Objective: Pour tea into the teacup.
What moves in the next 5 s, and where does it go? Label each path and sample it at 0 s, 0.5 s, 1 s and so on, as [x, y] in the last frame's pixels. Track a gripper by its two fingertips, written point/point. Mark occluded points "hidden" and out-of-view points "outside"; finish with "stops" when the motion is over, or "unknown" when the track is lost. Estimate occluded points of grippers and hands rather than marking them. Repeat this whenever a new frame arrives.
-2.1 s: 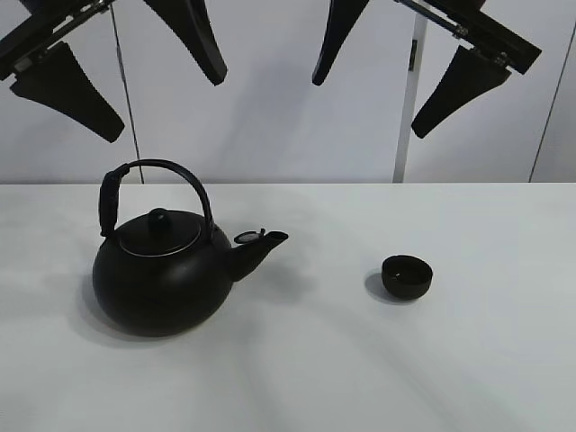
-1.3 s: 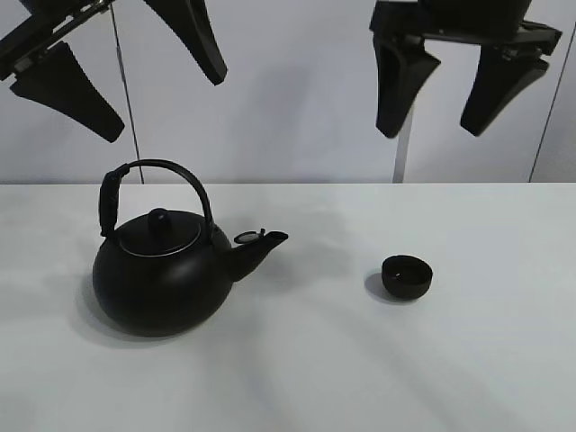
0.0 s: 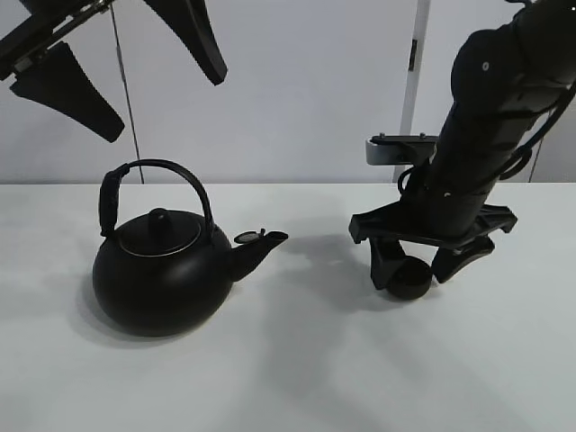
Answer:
small black teacup: [407, 277] [409, 265] [324, 257] [309, 295] stops
left gripper: [116, 138]/[220, 82] [116, 138]/[220, 82] [116, 138]/[220, 82] [116, 138]/[220, 82] [116, 138]/[220, 82] [116, 138]/[220, 82] [116, 138]/[220, 82] [116, 138]/[220, 82] [116, 138]/[220, 82] [115, 133]/[217, 82] [115, 132]/[198, 95]
right gripper: [379, 288]/[439, 282] [381, 282]/[433, 279] [296, 278]/[347, 272] [283, 318]/[335, 306] [285, 318]/[344, 301] [287, 292]/[367, 278] [339, 188]/[423, 209] [371, 122]/[458, 166] [370, 121]/[457, 166] [367, 111]/[451, 157] [364, 86]/[443, 131]

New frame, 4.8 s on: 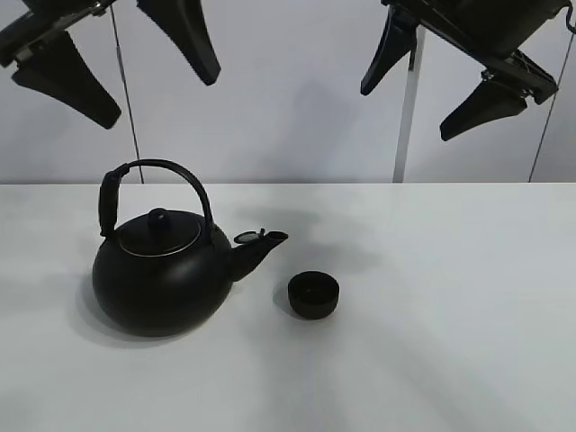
black teapot: [170, 262] [170, 262] [170, 262] [170, 262] [170, 262] [170, 262] [170, 262] [170, 262] [170, 262] [167, 263] [152, 266]
left gripper: [112, 124]/[212, 82] [119, 143]/[176, 116] [126, 163]/[139, 149] [133, 179]/[111, 177] [138, 185]/[117, 181] [144, 190]/[122, 186] [140, 197]/[120, 191] [142, 204]/[123, 198] [152, 201]/[135, 198] [145, 201]/[135, 199] [132, 197]/[123, 193]
right gripper: [364, 94]/[444, 139] [366, 75]/[442, 120] [367, 56]/[440, 101] [369, 41]/[439, 85] [369, 41]/[439, 85] [369, 41]/[439, 85] [369, 41]/[439, 85] [369, 40]/[439, 85] [370, 37]/[440, 82] stops

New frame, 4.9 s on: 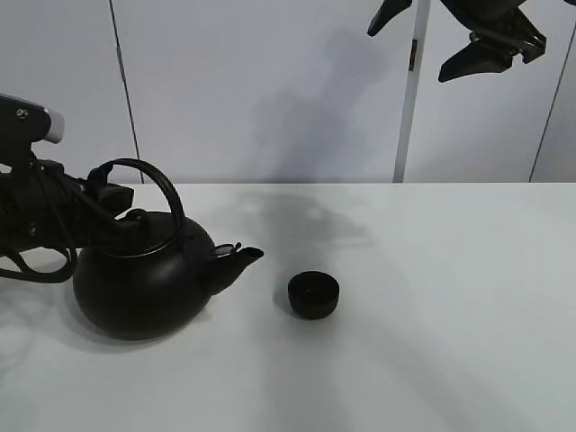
black teapot: [152, 266] [151, 266] [172, 249] [201, 227] [204, 222] [207, 217] [208, 213] [204, 212] [202, 215] [203, 214] [207, 218]
left gripper: [132, 197]/[123, 193] [133, 196]/[123, 193] [158, 182]/[149, 178] [192, 163]/[183, 158] [195, 158]/[186, 153] [198, 152]/[189, 148] [201, 148]/[192, 144] [202, 148]/[193, 143] [202, 150]/[193, 145] [204, 150]/[195, 146] [210, 155]/[201, 150]

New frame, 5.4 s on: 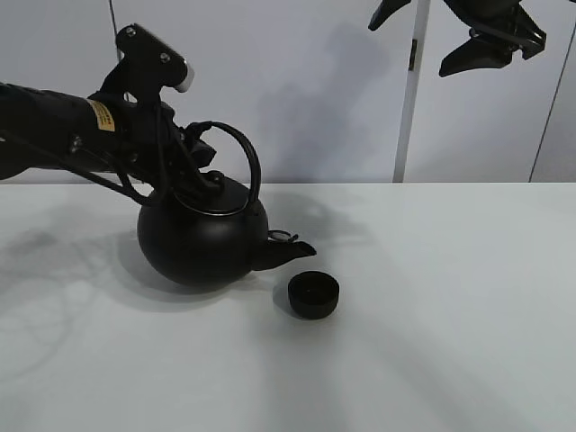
black teapot: [211, 220] [211, 218] [226, 220] [221, 221] [221, 219] [222, 215] [224, 208] [215, 205] [195, 214] [186, 231] [177, 247]
left gripper: [214, 157]/[205, 152] [216, 154]/[207, 149] [232, 157]/[223, 152] [230, 156]/[221, 152] [232, 155]/[223, 151] [235, 152]/[226, 147] [231, 146]/[222, 142] [209, 144]/[200, 139] [179, 151]/[171, 147] [167, 165]/[158, 161] [155, 178]/[146, 175]

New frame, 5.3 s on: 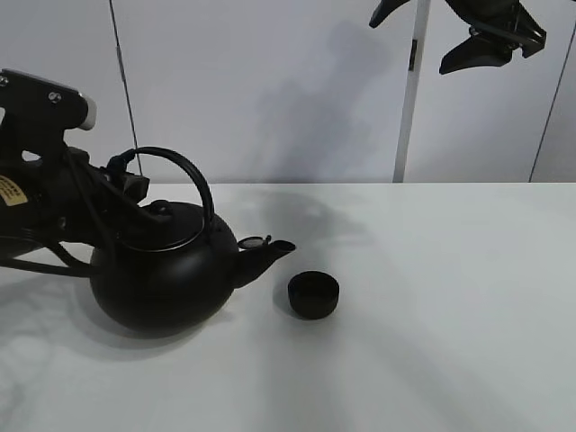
black teapot: [172, 257] [170, 274] [169, 285] [171, 287] stops
left gripper: [148, 187]/[138, 184] [150, 201]/[139, 197] [154, 207]/[142, 202] [160, 203]/[144, 198] [168, 199]/[142, 189] [168, 211]/[128, 194] [167, 209]/[110, 187] [151, 209]/[94, 196] [131, 153]/[85, 151] [106, 76]/[105, 64] [60, 39]/[154, 5]
right gripper: [371, 27]/[441, 73] [371, 27]/[441, 73] [371, 27]/[441, 73] [371, 27]/[441, 73] [371, 27]/[441, 73] [371, 27]/[441, 73] [371, 27]/[441, 73] [371, 27]/[441, 73] [371, 27]/[441, 73] [368, 35]/[439, 81] [358, 53]/[430, 104]

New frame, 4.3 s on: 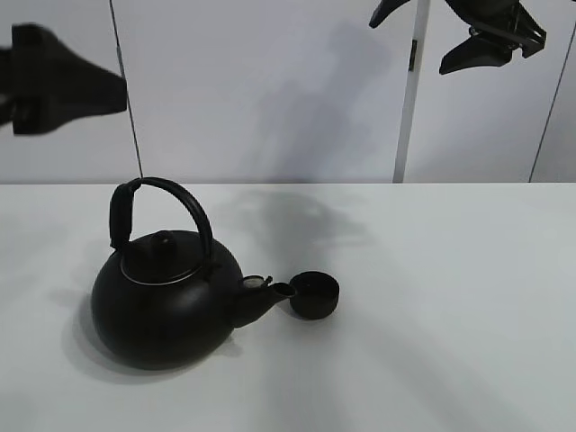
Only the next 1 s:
left gripper: [126, 95]/[85, 92] [69, 43]/[140, 15] [69, 67]/[167, 23]
right gripper: [371, 27]/[441, 73] [363, 48]/[435, 96] [344, 57]/[416, 118]

